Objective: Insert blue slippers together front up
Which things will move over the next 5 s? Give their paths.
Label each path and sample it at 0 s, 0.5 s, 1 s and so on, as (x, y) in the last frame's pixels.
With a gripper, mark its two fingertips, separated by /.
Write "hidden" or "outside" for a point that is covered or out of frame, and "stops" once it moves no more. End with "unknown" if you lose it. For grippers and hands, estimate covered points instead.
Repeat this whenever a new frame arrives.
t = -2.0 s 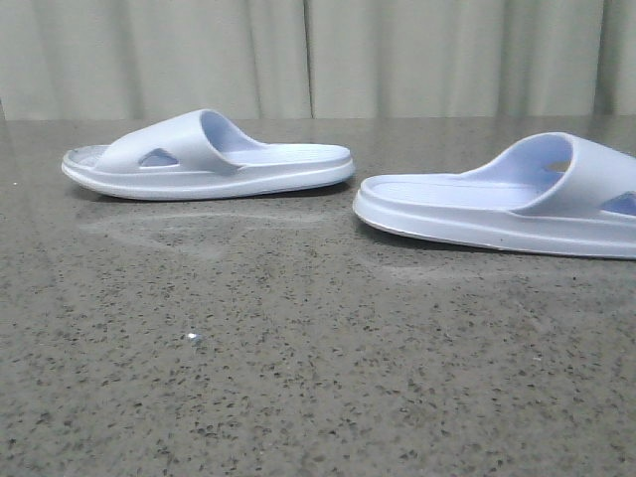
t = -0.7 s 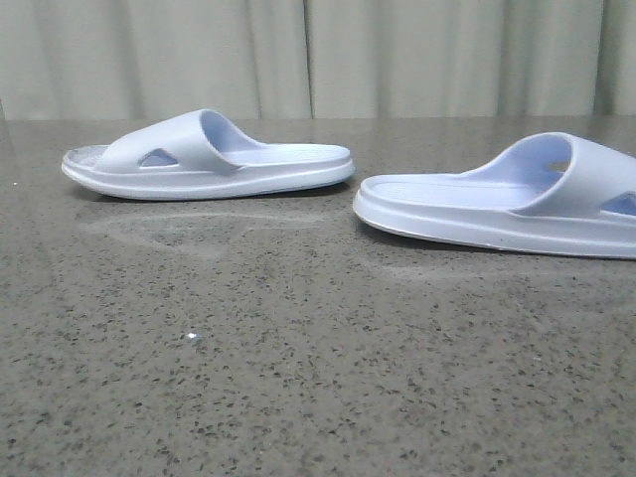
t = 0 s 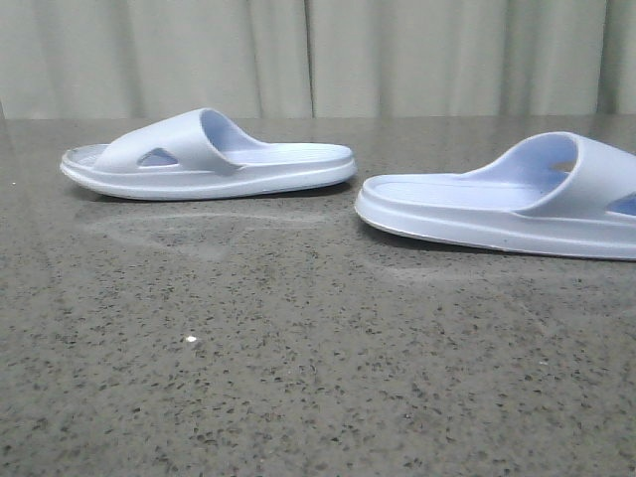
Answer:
light blue slipper: (207, 163) (207, 163) (207, 163) (207, 163) (207, 163) (207, 163) (208, 162) (211, 159) (210, 134) (209, 102) (207, 70)
light blue slipper: (539, 204) (539, 204) (539, 204) (539, 204) (536, 203) (531, 202) (529, 202) (529, 202) (512, 151) (492, 87) (471, 23)
left gripper: outside outside outside outside outside (40, 101)/(7, 127) (62, 119)/(30, 143) (99, 149)/(70, 170) (100, 121)/(70, 141) (93, 79)/(60, 99) (85, 37)/(50, 57)

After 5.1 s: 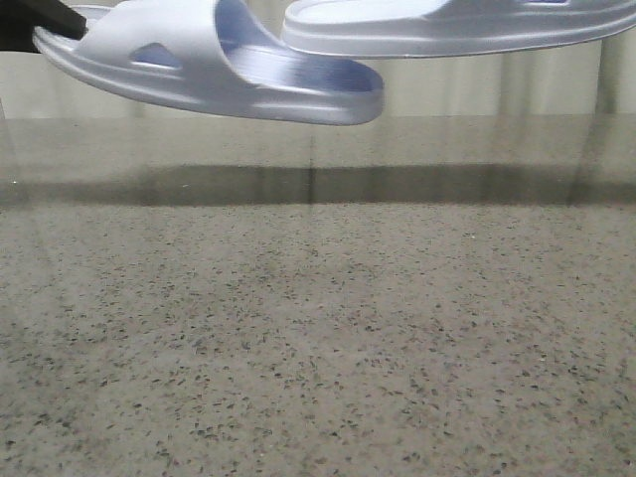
light blue slipper: (207, 64) (192, 85) (178, 99) (170, 95) (183, 103) (202, 147) (196, 176) stops
light blue slipper: (467, 10) (396, 53) (325, 89) (291, 96) (321, 106) (325, 129) (298, 117) (301, 121) (303, 122) stops
left gripper: (84, 29)/(48, 49) (85, 13)/(46, 29) (82, 9)/(43, 24) (68, 18)/(29, 35) (73, 37)/(34, 52) (100, 76)/(56, 92) (75, 61)/(31, 78) (44, 13)/(4, 22) outside outside outside
right gripper: outside outside (433, 82)/(452, 101) (387, 91)/(406, 110) (419, 59)/(436, 85) (460, 50)/(470, 80) (479, 46)/(487, 69) (504, 36)/(509, 50) outside outside outside

